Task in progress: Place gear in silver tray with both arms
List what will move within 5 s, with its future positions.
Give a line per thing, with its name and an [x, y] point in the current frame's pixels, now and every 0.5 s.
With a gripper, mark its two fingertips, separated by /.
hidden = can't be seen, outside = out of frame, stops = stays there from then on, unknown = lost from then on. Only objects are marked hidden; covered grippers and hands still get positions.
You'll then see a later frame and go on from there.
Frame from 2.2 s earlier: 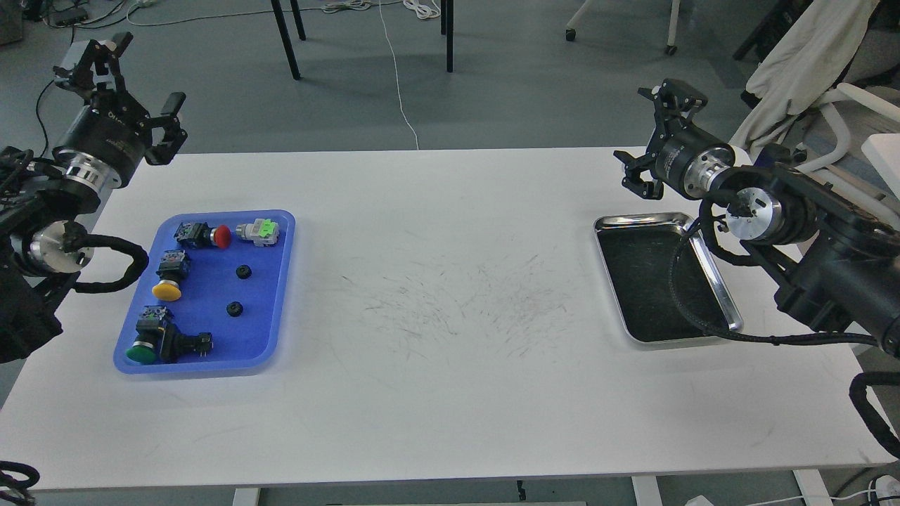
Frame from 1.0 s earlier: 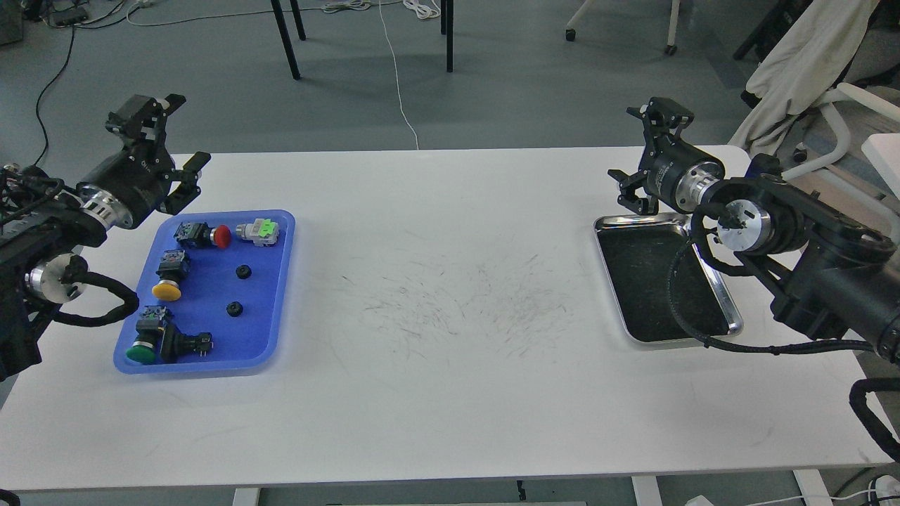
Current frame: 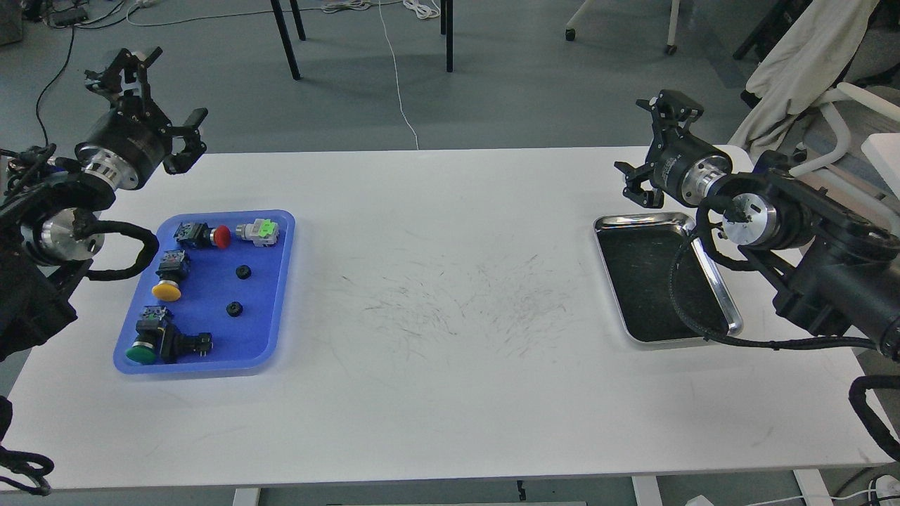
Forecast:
robot's left gripper: [158, 56]/[203, 111] [161, 86]/[204, 137] [164, 88]/[207, 138] [164, 91]/[206, 142] [169, 100]/[206, 151] [169, 102]/[194, 157] [167, 99]/[165, 150] [182, 107]/[165, 147] [255, 171]/[218, 179] [264, 219]/[225, 208] [255, 246]/[214, 233]
robot's right gripper: [646, 101]/[624, 158] [663, 81]/[634, 138] [666, 75]/[635, 133] [666, 75]/[635, 132] [666, 79]/[635, 136] [664, 84]/[634, 140] [667, 85]/[638, 142] [669, 85]/[639, 142] [676, 84]/[646, 141] [682, 83]/[652, 140] [689, 84]/[659, 141]

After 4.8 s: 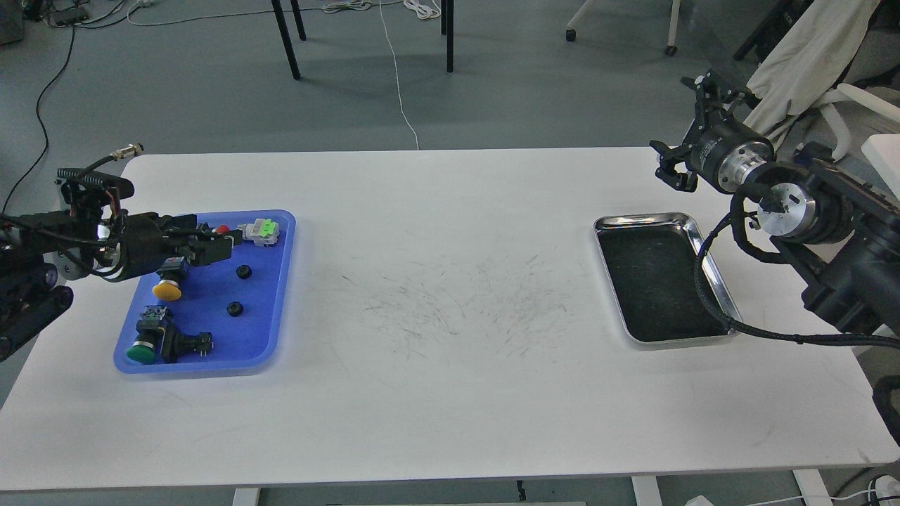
robot's left gripper: [243, 236]/[201, 224] [259, 255]/[219, 244] [259, 268]/[223, 258] [266, 269]/[236, 261] [264, 273]/[245, 267] [244, 269]/[232, 265] [220, 254]/[210, 252] [237, 261]/[212, 256] [251, 261]/[225, 257] [254, 265]/[225, 260] [253, 277]/[224, 273]
robot's right gripper: [688, 83]/[659, 140] [691, 87]/[662, 144] [690, 87]/[662, 144] [692, 89]/[663, 146] [692, 90]/[664, 147] [690, 93]/[662, 149] [684, 95]/[657, 152] [687, 95]/[660, 152] [688, 95]/[661, 152] [689, 101]/[662, 157] [689, 105]/[663, 161]

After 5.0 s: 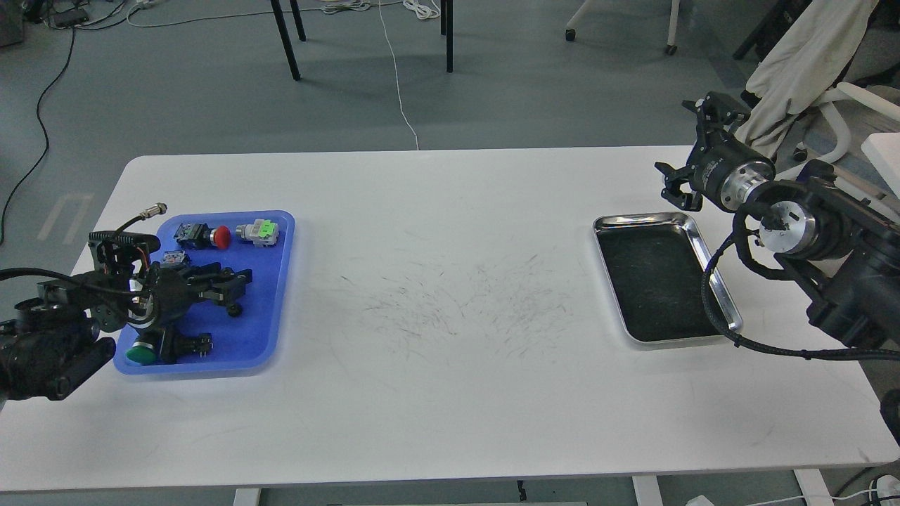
small black gear: [226, 273] [229, 273] [231, 273] [224, 269] [223, 239] [251, 187] [367, 155] [477, 229] [519, 265] [483, 263] [519, 286]
robot's left gripper: [253, 277]/[225, 273] [245, 277]/[235, 275] [244, 284]/[237, 282] [236, 269]/[232, 268] [212, 254]/[208, 253] [254, 183]/[250, 183] [374, 148]/[371, 146] [487, 230]/[486, 230] [526, 266]/[526, 266] [489, 262]/[488, 262] [525, 285]/[525, 284]
robot's right gripper: [689, 105]/[663, 161] [689, 106]/[663, 161] [689, 106]/[663, 162] [687, 108]/[663, 164] [688, 111]/[664, 167] [685, 112]/[660, 167] [687, 108]/[662, 164] [700, 92]/[671, 149] [708, 88]/[679, 145] [711, 86]/[682, 143] [721, 86]/[692, 144]

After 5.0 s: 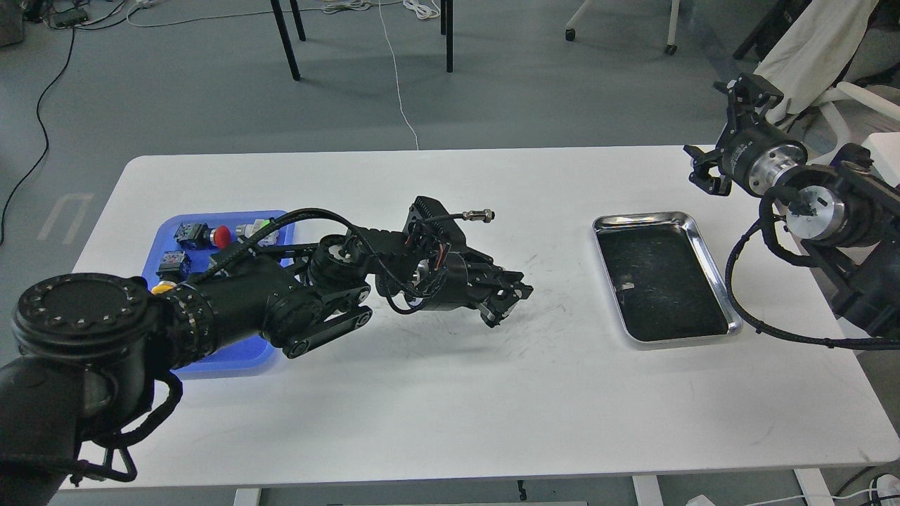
small black gear: [520, 287] [511, 306] [510, 321] [516, 324] [516, 331] stops
robot's left gripper: [526, 286]/[526, 285] [517, 309]/[517, 309] [516, 322]/[514, 319] [525, 326]/[522, 323] [527, 336]/[521, 329] [529, 336]/[519, 323] [533, 337]/[516, 315] [522, 219]/[488, 203] [463, 94]/[427, 111] [268, 37]/[254, 81] [180, 38]/[187, 91]
robot's right gripper: [721, 86]/[692, 144] [718, 89]/[690, 147] [718, 90]/[692, 148] [717, 90]/[691, 147] [721, 90]/[694, 148] [721, 88]/[695, 146] [724, 91]/[698, 149] [717, 71]/[696, 132] [704, 37]/[695, 99] [599, 49]/[627, 95] [481, 151]/[530, 156]

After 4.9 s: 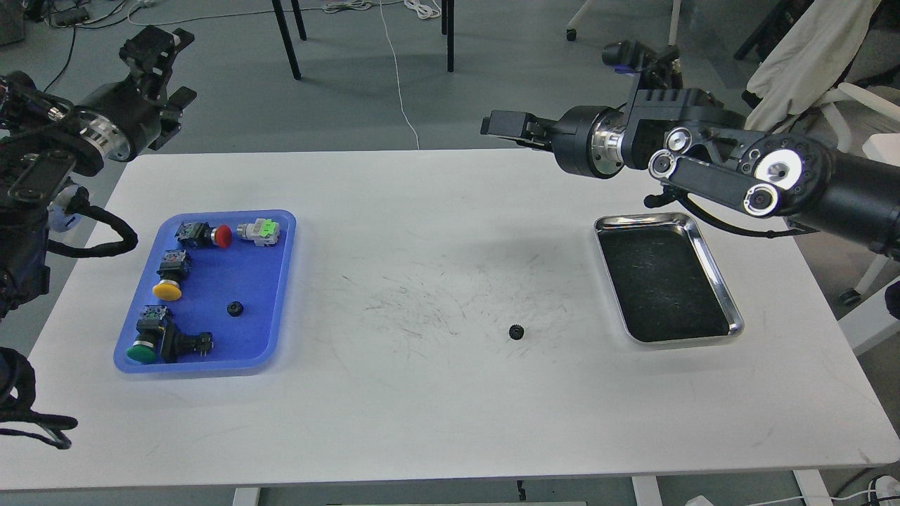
robot's left gripper: [185, 36]/[191, 89] [139, 54]/[156, 109] [123, 73]/[156, 128] [142, 72]/[176, 125] [152, 76]/[186, 128] [145, 72]/[181, 124] [141, 71]/[177, 123] [132, 66]/[170, 118] [127, 62]/[166, 115] stops
robot's right gripper: [487, 133]/[534, 146] [445, 239]/[487, 210] [451, 276]/[483, 233] [479, 306]/[497, 260] [522, 344]/[532, 298] [494, 290]/[517, 254] [512, 313]/[531, 269] [519, 344]/[530, 302] [520, 352]/[529, 317] [519, 345]/[528, 315] [515, 342]/[520, 323]

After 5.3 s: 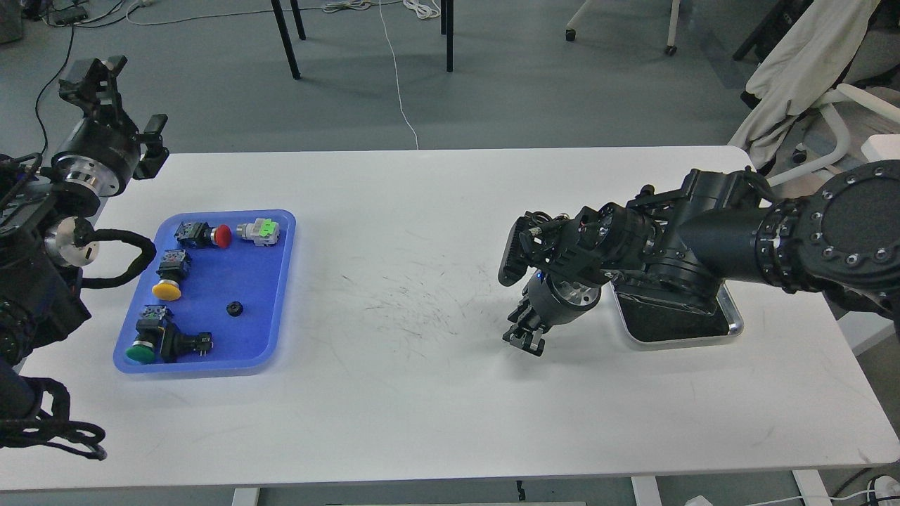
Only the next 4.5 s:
small black gear: [516, 332] [519, 335] [556, 288] [611, 256] [664, 256] [663, 263] [653, 264] stops
robot's left gripper: [122, 62]/[162, 114] [123, 63]/[163, 115] [124, 64]/[163, 116] [122, 64]/[162, 116] [116, 65]/[156, 117] [114, 70]/[154, 122] [113, 70]/[153, 121] [108, 71]/[147, 124] [125, 58]/[159, 112] [188, 32]/[219, 92]
robot's right gripper: [515, 341]/[519, 326] [517, 338]/[517, 336] [540, 298]/[540, 297] [639, 240]/[639, 239] [676, 247]/[677, 247] [662, 259]/[663, 258] [645, 265]/[664, 238] [618, 228]/[648, 199] [634, 168]/[673, 150] [629, 165]/[668, 151]

